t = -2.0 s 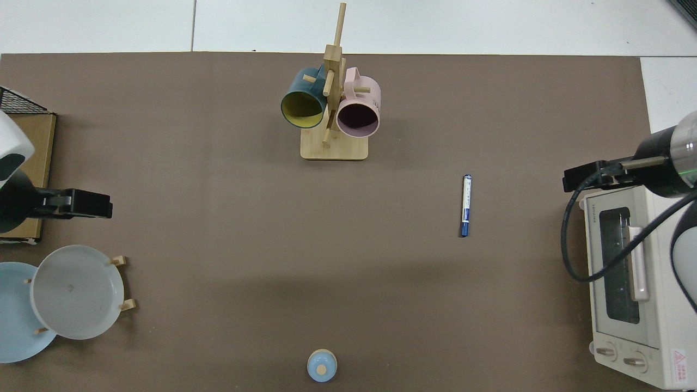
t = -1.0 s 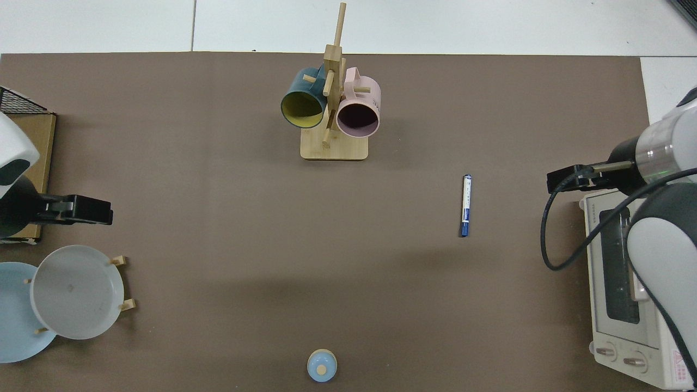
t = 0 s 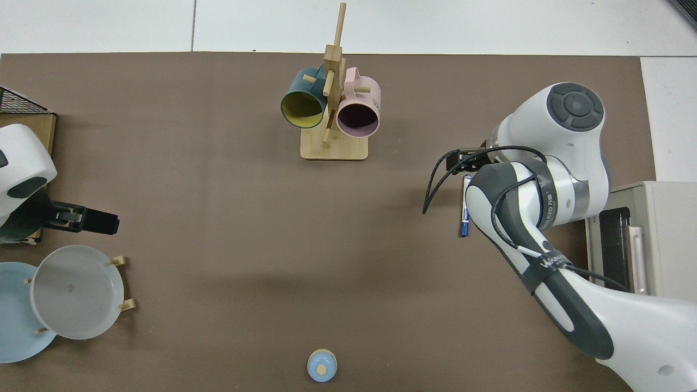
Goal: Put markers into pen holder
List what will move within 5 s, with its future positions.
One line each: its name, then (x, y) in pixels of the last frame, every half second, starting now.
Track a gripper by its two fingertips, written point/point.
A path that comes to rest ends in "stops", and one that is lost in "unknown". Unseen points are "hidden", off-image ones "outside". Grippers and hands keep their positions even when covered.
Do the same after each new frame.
blue and white marker: (466, 206) (466, 206) hidden hidden hidden (446, 203) (407, 213) (355, 213) (323, 212) (312, 212) (308, 216)
robot's left gripper: (114, 227)/(57, 219) (110, 228)/(54, 221) (111, 229)/(55, 222) (111, 229)/(55, 222) (116, 227)/(60, 219) (129, 227)/(78, 202) (153, 239)/(122, 190) (198, 242)/(176, 191) (270, 253)/(251, 202) (287, 258)/(268, 208) (295, 248)/(282, 220)
robot's right gripper: (496, 172)/(455, 170) (487, 184)/(450, 182) (481, 186)/(453, 184) (470, 186)/(463, 185) (466, 178)/(459, 177) (460, 177)/(452, 175) (423, 190)/(416, 186) (379, 190)/(373, 183) (347, 201)/(343, 192) (339, 204)/(335, 196) (333, 211)/(329, 203)

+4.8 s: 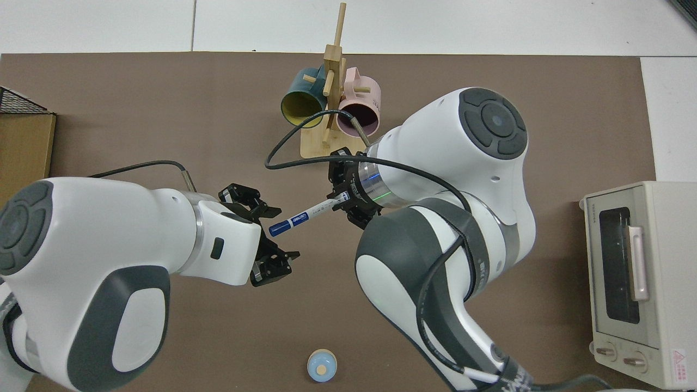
blue and white marker: (308, 215) (307, 219) (308, 221) (303, 220) (270, 218) (209, 212) (111, 195) (41, 181) hidden hidden hidden
robot's left gripper: (295, 254)/(277, 214) (290, 236)/(286, 227) (291, 236)/(286, 227) (286, 236)/(282, 227) (267, 232)/(262, 224) (194, 228)/(190, 219) (91, 213)/(87, 203) outside outside outside outside
robot's right gripper: (336, 206)/(332, 198) (331, 216)/(327, 207) (335, 222)/(323, 199) (419, 216)/(376, 183) (554, 187)/(499, 181) (591, 179)/(536, 176) stops

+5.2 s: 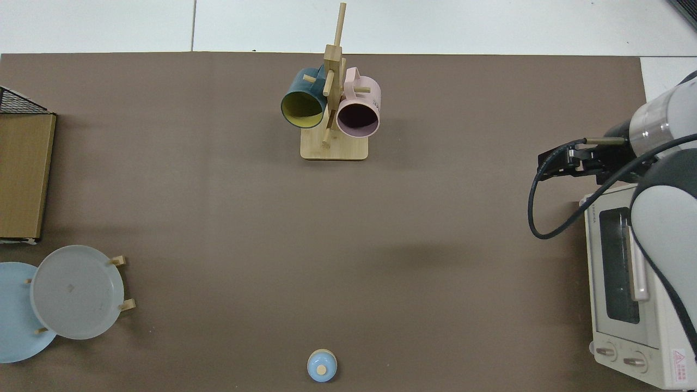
robot's left gripper: outside outside outside outside (34, 173)/outside (109, 168)/(50, 152) (133, 172)/(72, 169) (123, 180)/(59, 177) (132, 182)/(71, 180) (123, 182)/(62, 184) (119, 183)/(57, 183)

